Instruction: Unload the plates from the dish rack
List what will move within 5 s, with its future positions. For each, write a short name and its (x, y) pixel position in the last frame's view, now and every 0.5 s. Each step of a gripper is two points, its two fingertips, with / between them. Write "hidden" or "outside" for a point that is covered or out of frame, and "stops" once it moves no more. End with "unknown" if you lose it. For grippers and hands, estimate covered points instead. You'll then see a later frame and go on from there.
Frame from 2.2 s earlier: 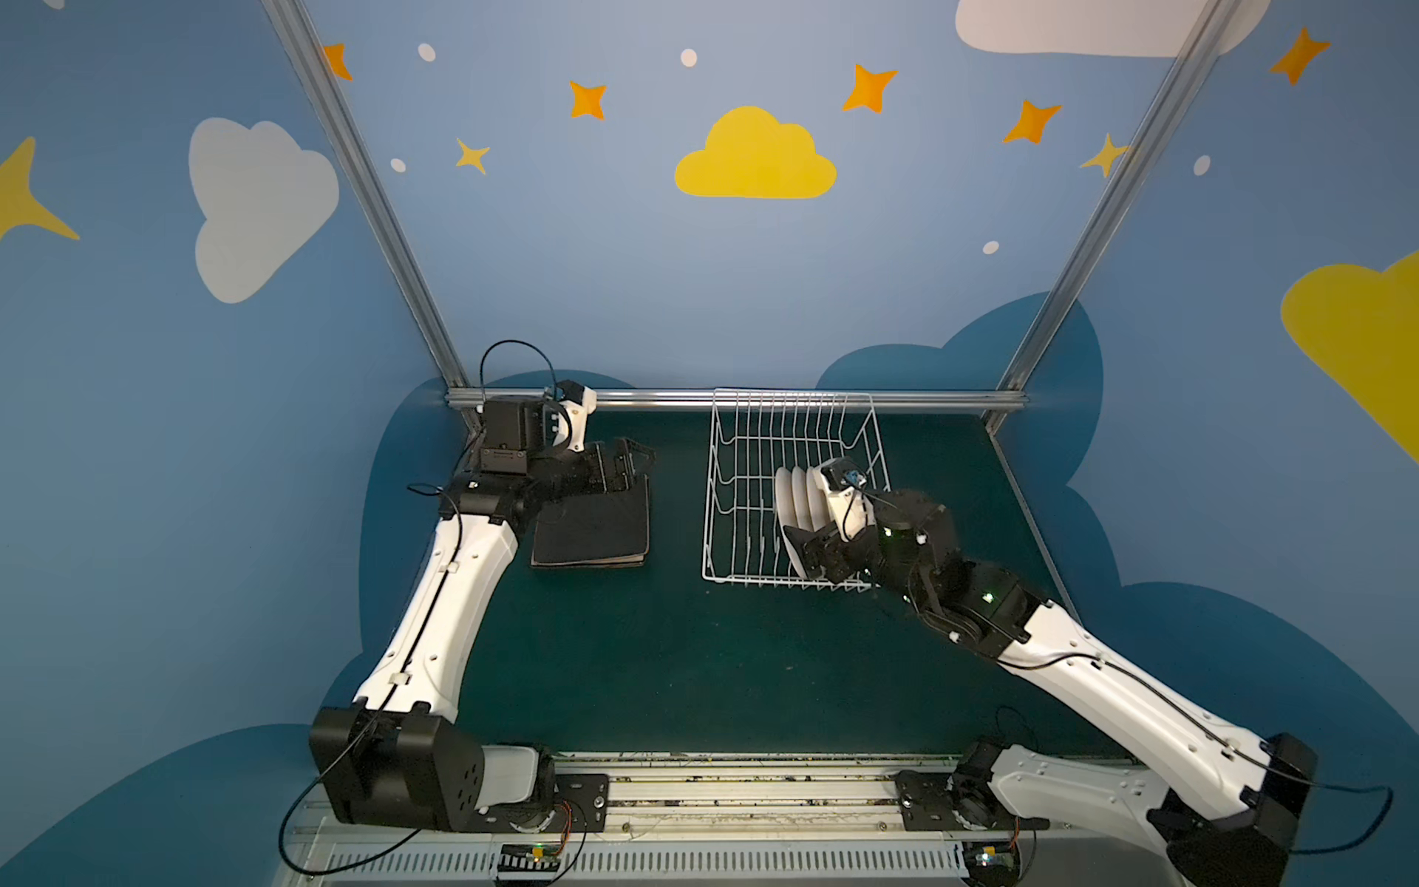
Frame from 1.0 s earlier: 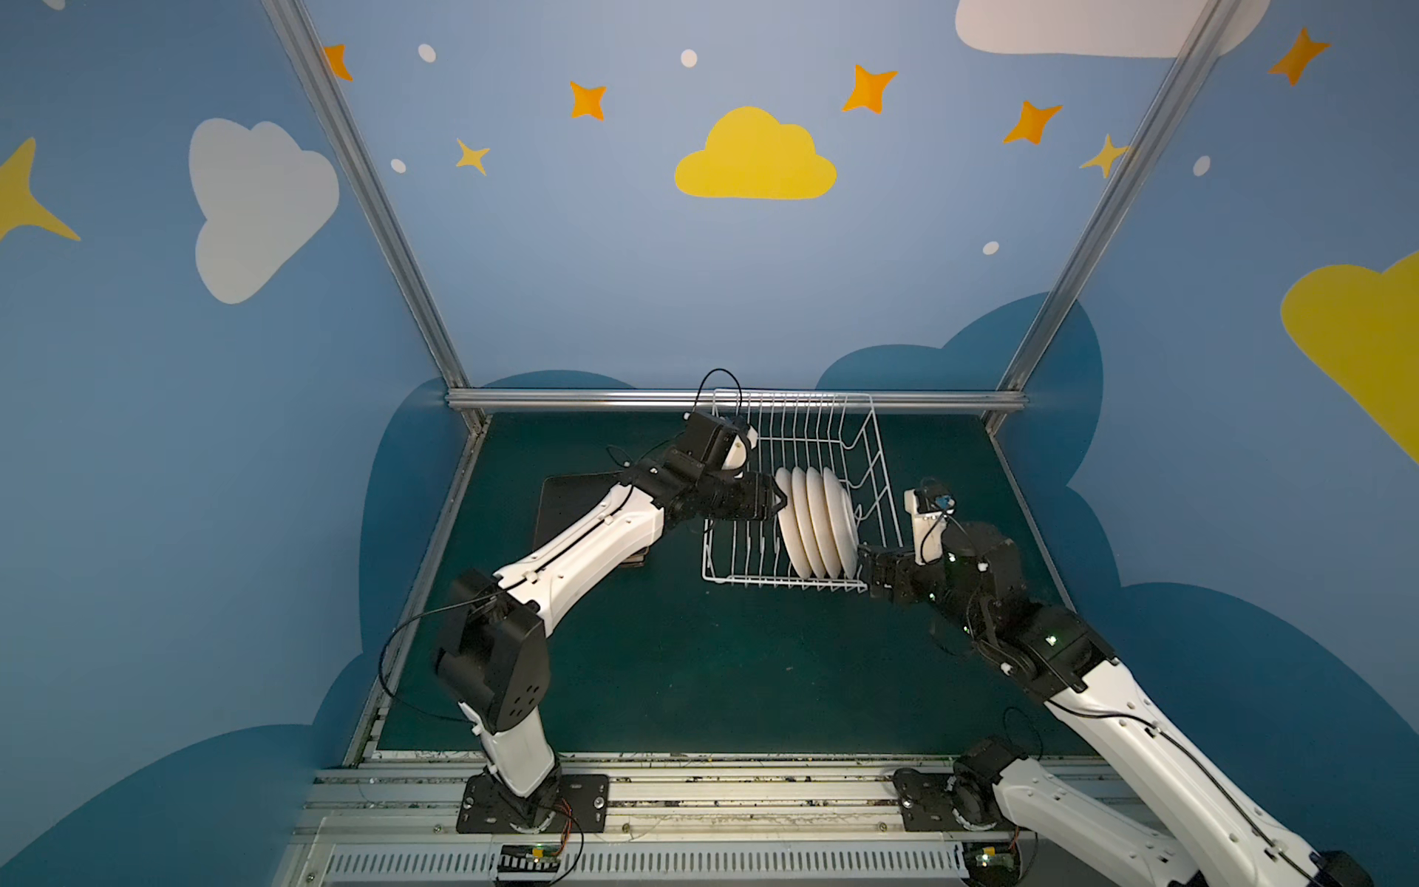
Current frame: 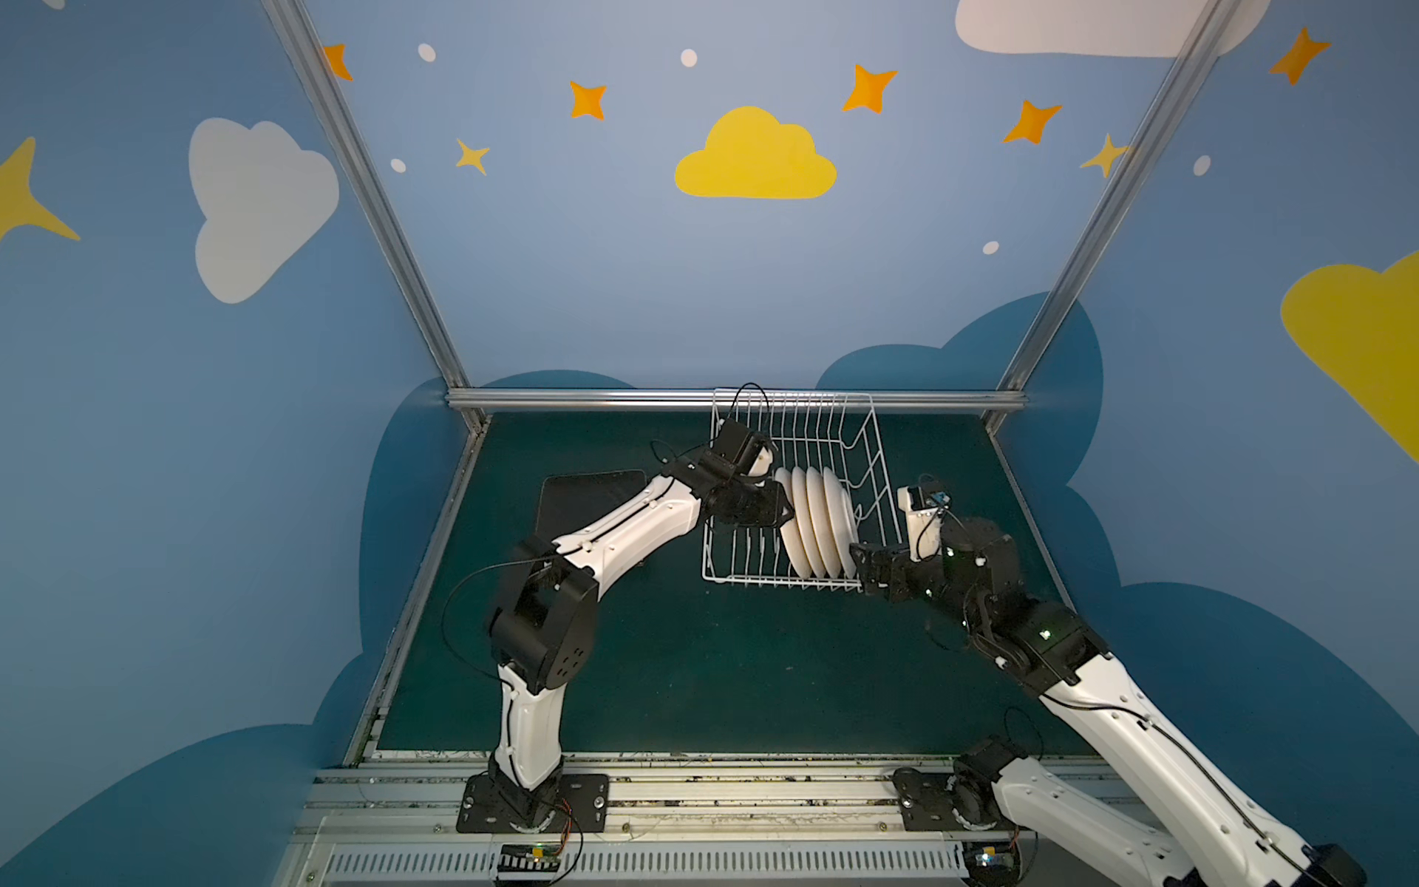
white plate with black flower outline: (794, 523) (794, 523) (794, 523) (794, 523) (791, 522) (785, 518) (773, 508) (752, 489) (724, 464) stops
left gripper: (796, 510)/(785, 519) (797, 513)/(785, 522) (798, 515)/(785, 524) (798, 519)/(785, 528) (798, 520)/(786, 526) (796, 518)/(785, 522) (785, 508)/(775, 513) (763, 495)/(754, 498) (737, 478)/(726, 480) (730, 483)/(721, 479) (735, 498)/(728, 490)
right gripper: (849, 546)/(854, 572) (848, 546)/(852, 572) (846, 546)/(850, 572) (845, 546)/(849, 572) (845, 544)/(849, 571) (846, 542)/(850, 569) (845, 539)/(850, 567) (839, 532)/(847, 561) (831, 519)/(841, 550) (840, 490)/(847, 521) (837, 466)/(846, 498)

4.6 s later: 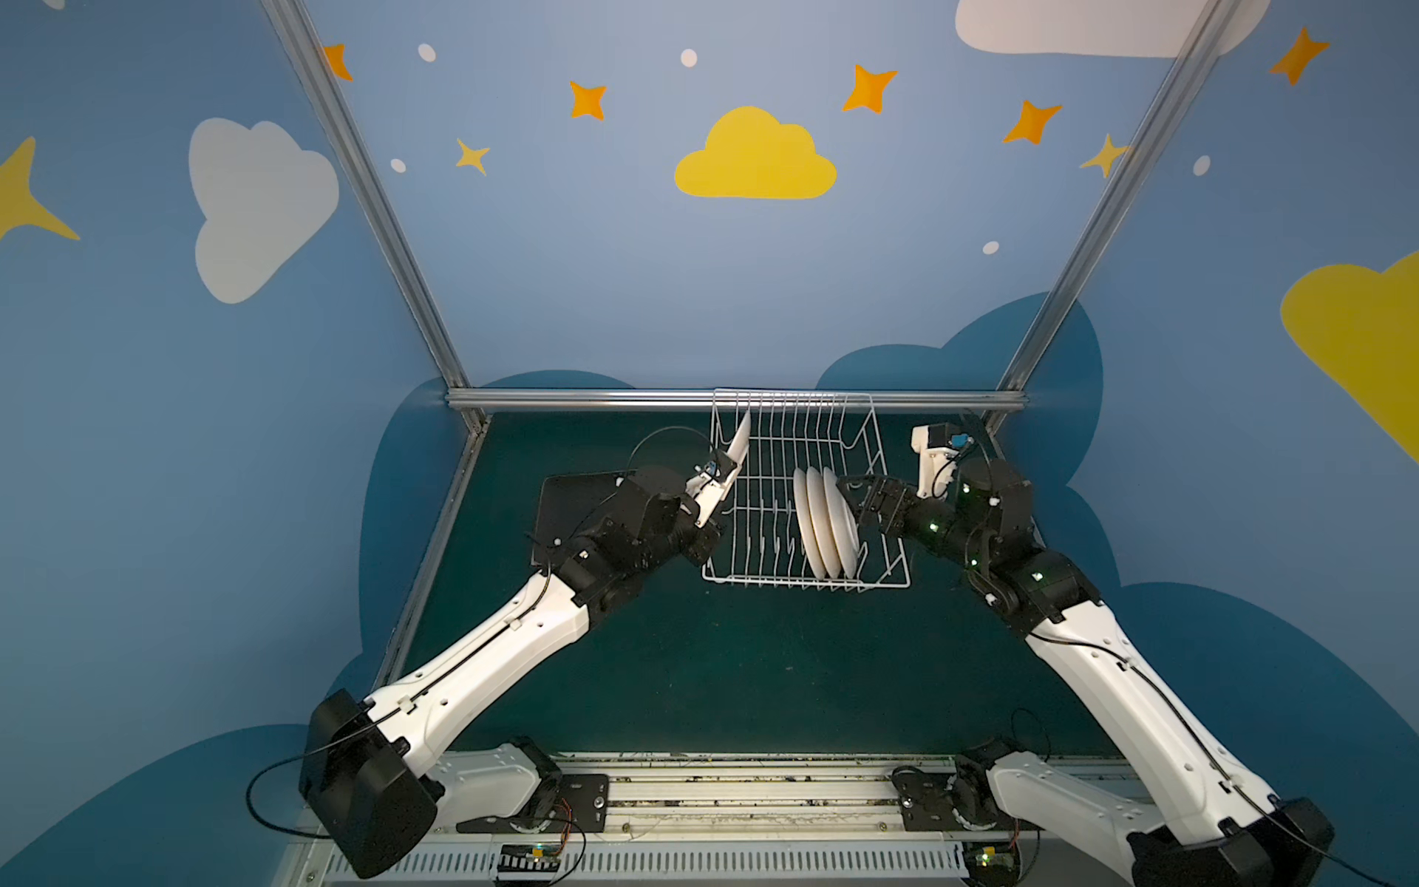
white plate with black flower outline: (725, 463) (730, 475) (743, 484) (759, 492) (774, 499) (773, 497) (772, 495) (780, 477) (789, 475) stops
left gripper: (730, 486)/(721, 479) (736, 501)/(730, 492) (738, 515)/(732, 508) (747, 525)/(743, 517) (756, 532)/(754, 523) (757, 534)/(755, 516) (758, 537)/(756, 508) (752, 546)/(749, 501) (752, 539)/(709, 490) (729, 517)/(728, 479) (734, 499)/(741, 477)
right gripper: (843, 483)/(849, 514) (836, 461)/(845, 495) (812, 465)/(826, 494) (799, 473)/(812, 499) (792, 481)/(803, 503) (793, 485)/(802, 500) (794, 488)/(800, 497) (807, 468)/(812, 477) stops

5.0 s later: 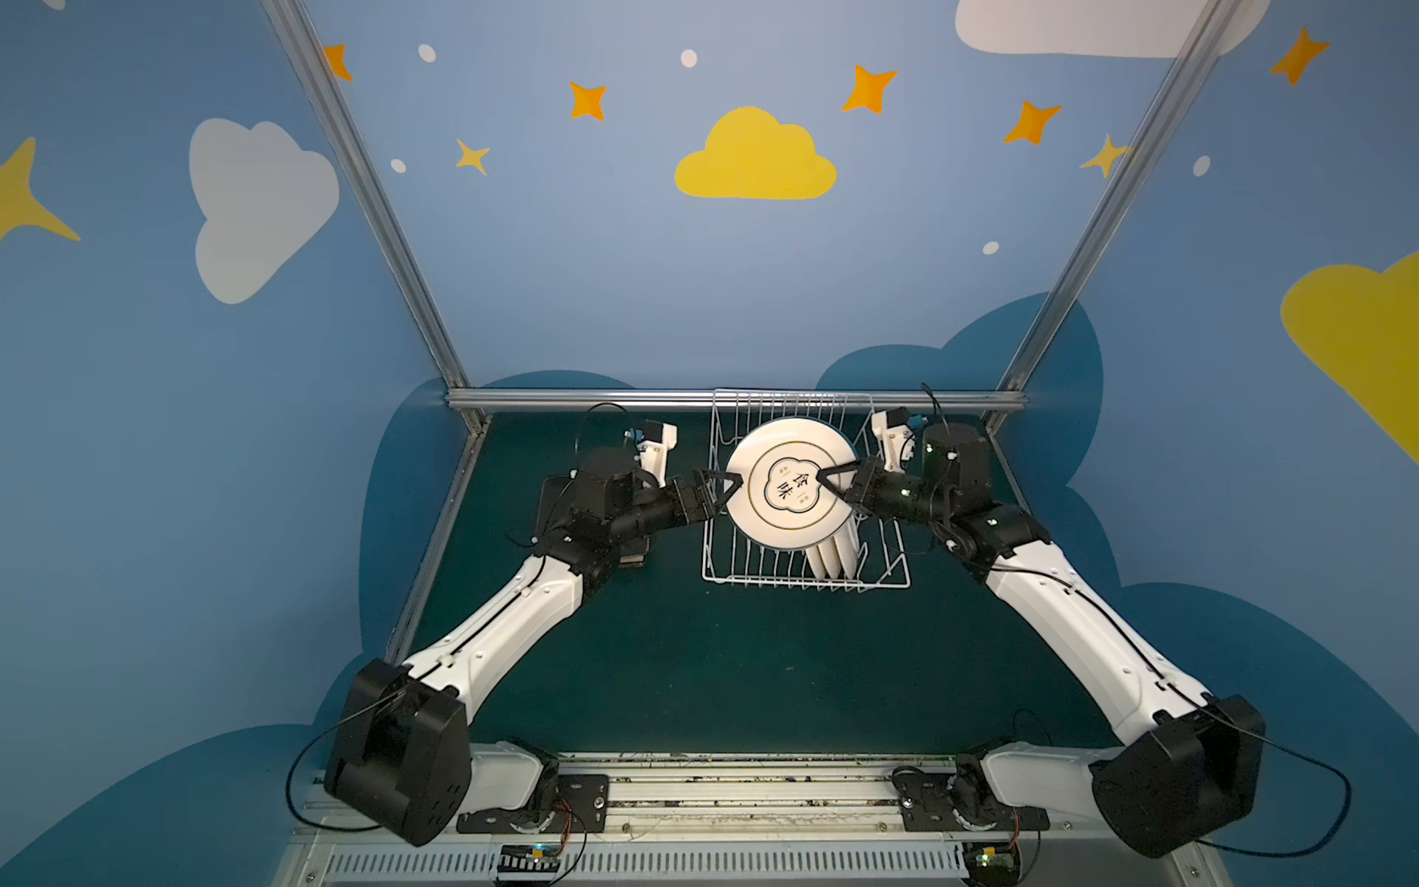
white plate with black flower outline: (792, 483) (789, 483) (785, 481) (788, 480) (783, 483) (768, 489) (735, 545) (704, 614) (700, 650) (712, 652) (714, 654)
left gripper: (734, 499)/(741, 477) (763, 494)/(769, 479) (771, 492)/(778, 486) (765, 495)/(769, 488) (758, 497)/(763, 491) (742, 504)/(746, 498) (708, 561)/(713, 554) (679, 628)/(684, 621) (676, 663)/(680, 656) (689, 661)/(694, 654) (695, 661)/(705, 649)
right gripper: (816, 472)/(820, 481) (814, 475)/(818, 483) (809, 472)/(814, 481) (811, 467)/(819, 485) (811, 468)/(823, 493) (817, 475)/(830, 500) (825, 505)/(840, 531) (822, 553)/(839, 573) (815, 582)/(835, 597) stops

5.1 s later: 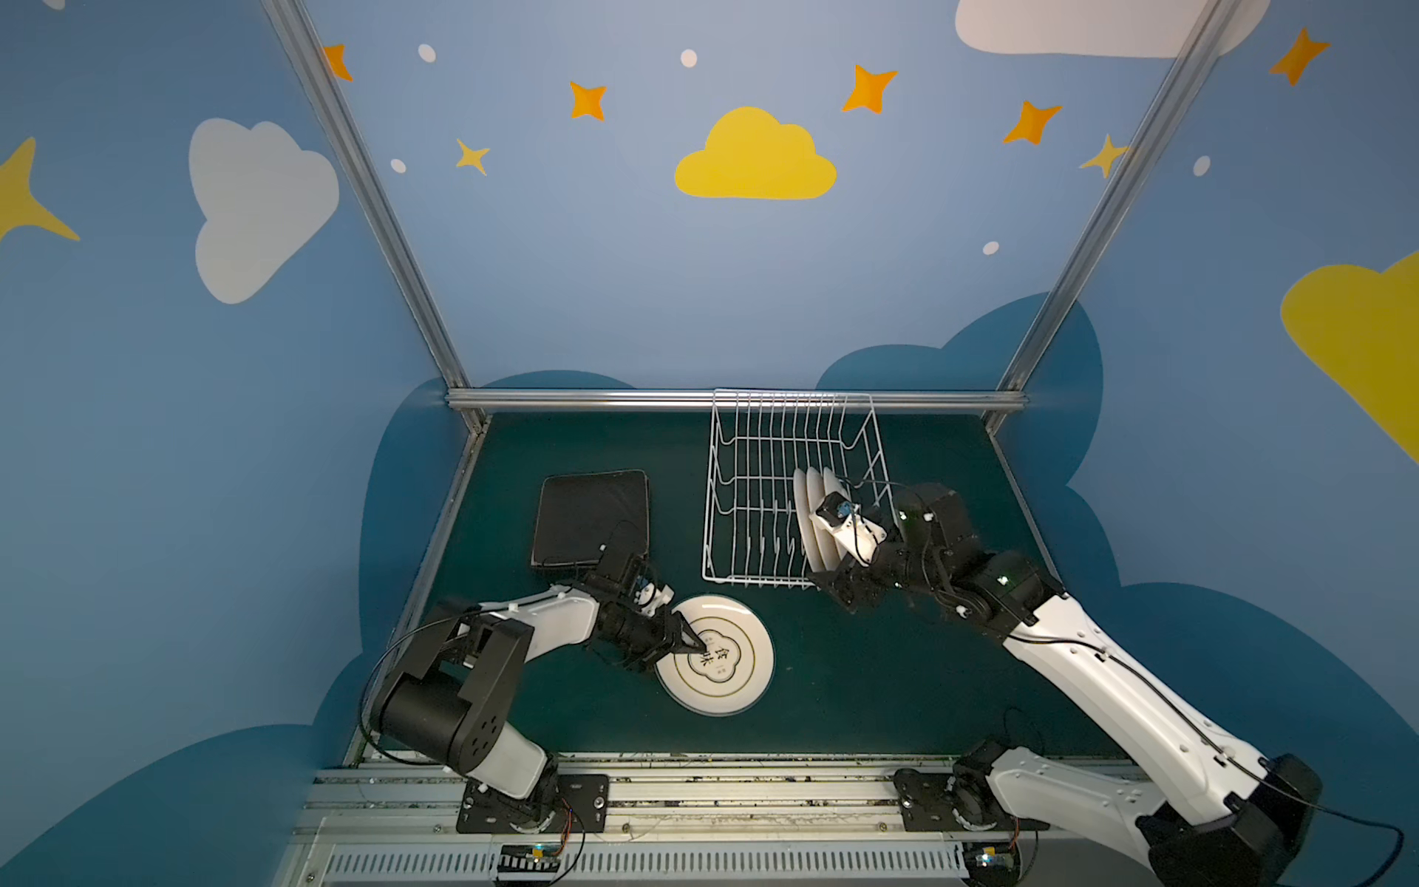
left gripper: (696, 661)/(707, 648) (689, 659)/(718, 634) (672, 648)/(698, 628) (695, 590)/(709, 584) (718, 533)/(719, 541) (760, 492)/(754, 508) (807, 499)/(794, 510) (807, 508)/(794, 517) (810, 510)/(796, 519) stops
right gripper: (807, 577)/(829, 592) (805, 572)/(827, 588) (807, 570)/(829, 588) (816, 555)/(835, 577) (826, 541)/(841, 567) (843, 528)/(854, 557) (851, 537)/(860, 565) stops

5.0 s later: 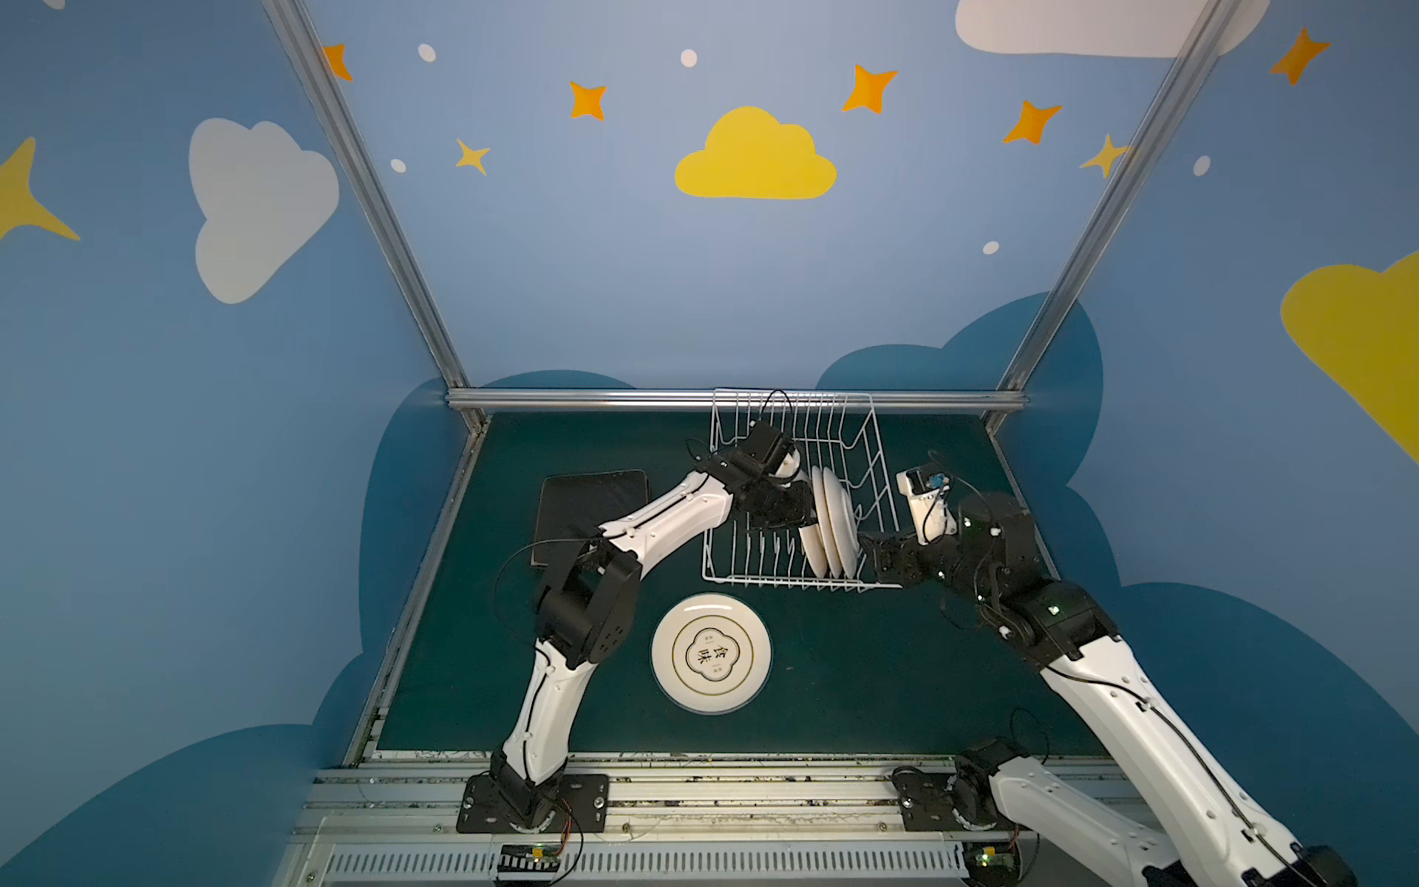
white plate with red characters: (809, 523) (809, 523) (807, 523) (807, 523) (805, 523) (803, 520) (802, 516) (800, 511) (790, 507) (769, 497) (745, 482)
left gripper: (818, 514)/(805, 523) (818, 517)/(805, 526) (816, 519)/(805, 526) (816, 519)/(805, 526) (814, 519)/(803, 526) (814, 517)/(803, 523) (815, 513)/(803, 518) (814, 508)/(804, 512) (803, 505)/(794, 510) (779, 499)/(770, 502) (751, 492)/(743, 492)
right gripper: (858, 537)/(865, 565) (858, 537)/(865, 565) (858, 535)/(865, 564) (858, 534)/(865, 563) (858, 534)/(865, 563) (858, 534)/(865, 563) (858, 534)/(865, 563) (857, 534)/(865, 562) (855, 531)/(864, 560) (852, 522)/(861, 551) (849, 502)/(858, 532)

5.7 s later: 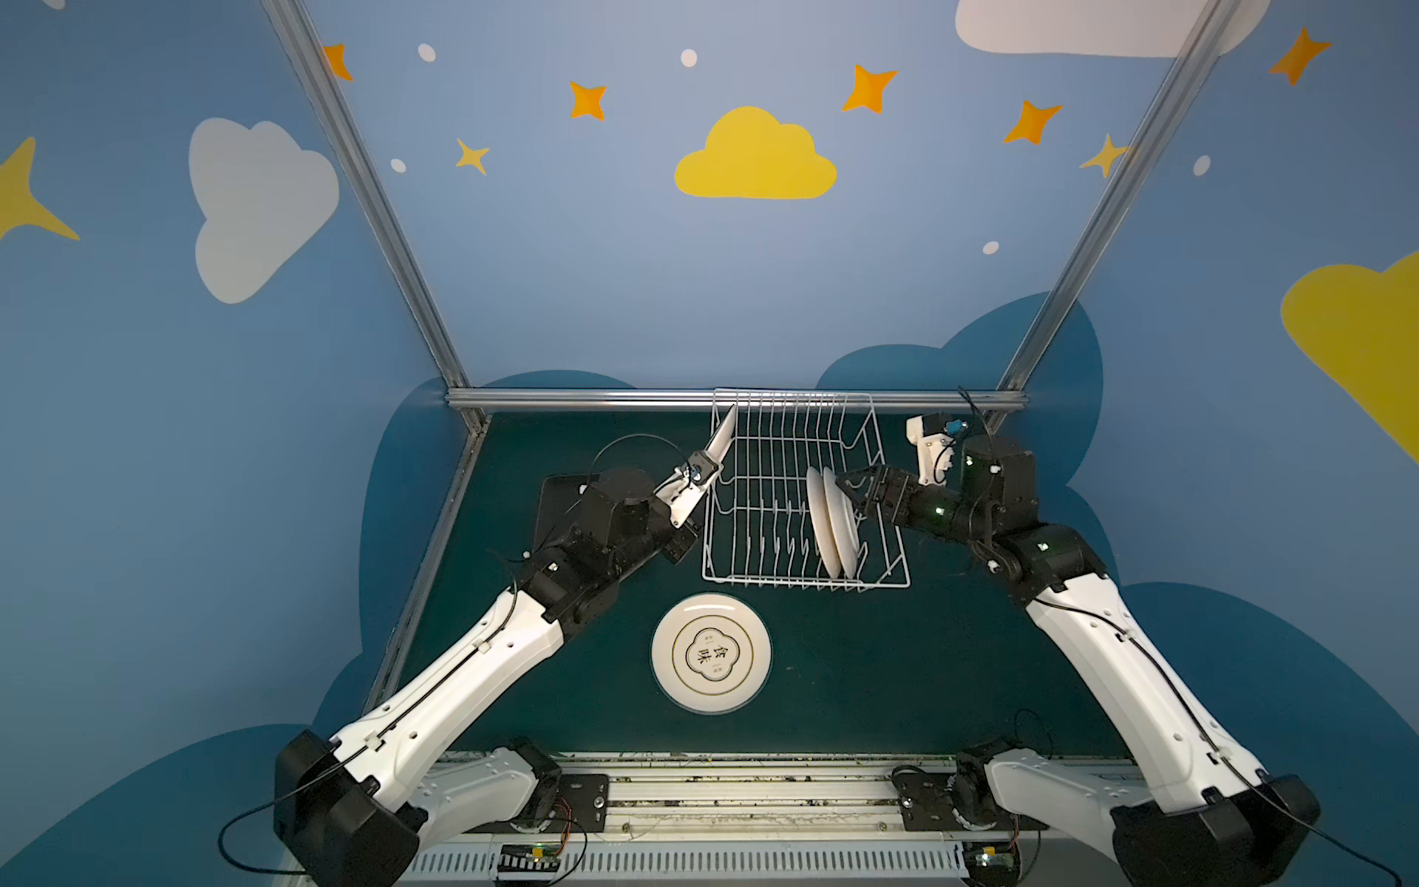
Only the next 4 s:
white plate with red characters: (709, 459) (726, 484) (746, 497) (767, 503) (774, 504) (774, 499) (789, 485) (807, 477) (816, 476)
left gripper: (712, 483)/(703, 477) (722, 512)/(716, 504) (737, 527)/(734, 518) (756, 533)/(754, 524) (764, 534)/(762, 524) (763, 536)/(760, 509) (763, 538)/(752, 497) (738, 530)/(729, 497) (722, 514)/(723, 490)
right gripper: (845, 472)/(854, 503) (838, 464)/(847, 495) (821, 467)/(833, 495) (800, 482)/(812, 504) (795, 495)/(803, 508) (794, 496)/(801, 505) (811, 482)/(817, 491) (829, 475)/(836, 483) (838, 472)/(845, 481)

